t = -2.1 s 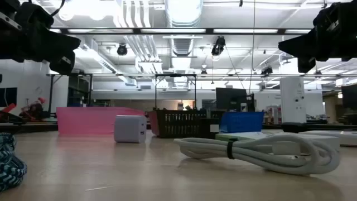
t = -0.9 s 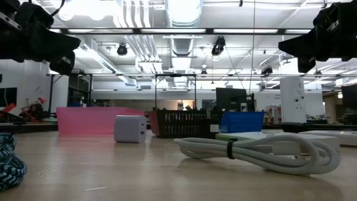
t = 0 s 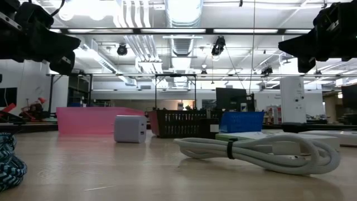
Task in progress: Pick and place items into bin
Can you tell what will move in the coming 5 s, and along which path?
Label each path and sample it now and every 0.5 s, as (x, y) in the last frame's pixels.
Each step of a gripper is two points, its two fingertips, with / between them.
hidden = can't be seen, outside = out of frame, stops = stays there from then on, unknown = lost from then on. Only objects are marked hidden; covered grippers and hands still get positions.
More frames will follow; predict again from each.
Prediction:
robot's left gripper: (81, 49)/(81, 49) (81, 49)/(81, 49) (81, 49)/(81, 49) (82, 41)/(82, 41) (90, 29)/(90, 29) outside outside outside (166, 16)/(169, 6) (175, 61)/(178, 54) (175, 98)/(178, 96)
robot's right gripper: (277, 46)/(277, 46) (277, 46)/(277, 46) (277, 46)/(277, 46) (278, 28)/(278, 28) (278, 38)/(278, 38) (278, 39)/(278, 39) (277, 42)/(277, 42) (276, 36)/(276, 43) (276, 36)/(275, 48) stops

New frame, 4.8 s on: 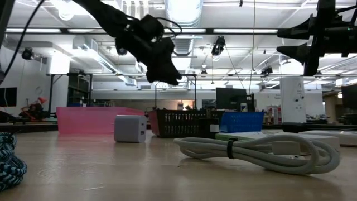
red coiled cable: hidden hidden hidden hidden hidden hidden (170, 99) (143, 93) (123, 98) hidden hidden
robot's left gripper: (177, 84)/(179, 79) (170, 111)/(172, 110) (166, 116)/(166, 117) (163, 126)/(163, 127) (162, 129)/(163, 130) (163, 125)/(163, 125) (157, 94)/(157, 94) (122, 90)/(122, 90) (107, 92)/(107, 92) (104, 107)/(104, 107) (105, 108)/(104, 109)
robot's right gripper: (276, 37)/(275, 48) (276, 36)/(275, 48) (276, 37)/(275, 49) (275, 41)/(275, 53) (275, 41)/(275, 53) (274, 44)/(275, 55) (274, 46)/(275, 57) stops

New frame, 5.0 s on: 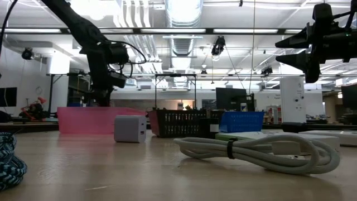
robot's left gripper: (105, 108)/(104, 109) (109, 100)/(110, 102) (133, 69)/(136, 65) (135, 31)/(135, 21) (100, 23)/(107, 11) (14, 31)/(32, 25) outside outside outside outside outside

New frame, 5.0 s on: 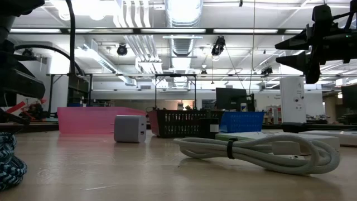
robot's left gripper: outside outside (22, 91)/(22, 91) (123, 43)/(123, 43) (136, 58)/(136, 58) (129, 87)/(129, 87) (129, 106)/(129, 106) (127, 111)/(127, 111) (127, 107)/(126, 109) (139, 79)/(140, 77) (145, 32)/(137, 22)

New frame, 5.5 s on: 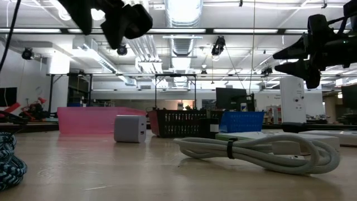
teal braided cable: (8, 162) (8, 162) (8, 163) (6, 162) (29, 157) (65, 125) (101, 93) (121, 80) (119, 97) hidden hidden
robot's left gripper: (117, 42)/(94, 26) (68, 76)/(29, 55) (23, 131)/outside (31, 146)/outside (1, 144)/outside (13, 107)/(10, 106) (97, 79)/(96, 79) (122, 80)/(122, 80) (117, 97)/(117, 97) (108, 113)/(108, 113) (107, 116)/(107, 117)

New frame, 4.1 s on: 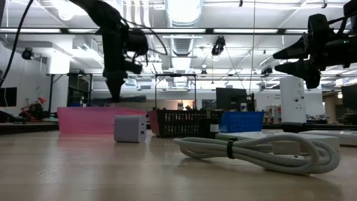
robot's left gripper: (115, 101)/(115, 102) (108, 115)/(108, 115) (108, 116)/(108, 117) (113, 108)/(114, 109) (157, 69)/(158, 63) (181, 36)/(180, 28) (168, 59)/(163, 50) (142, 93)/(134, 87) (131, 113)/(121, 108) (128, 128)/(117, 125) (128, 126)/(122, 124)

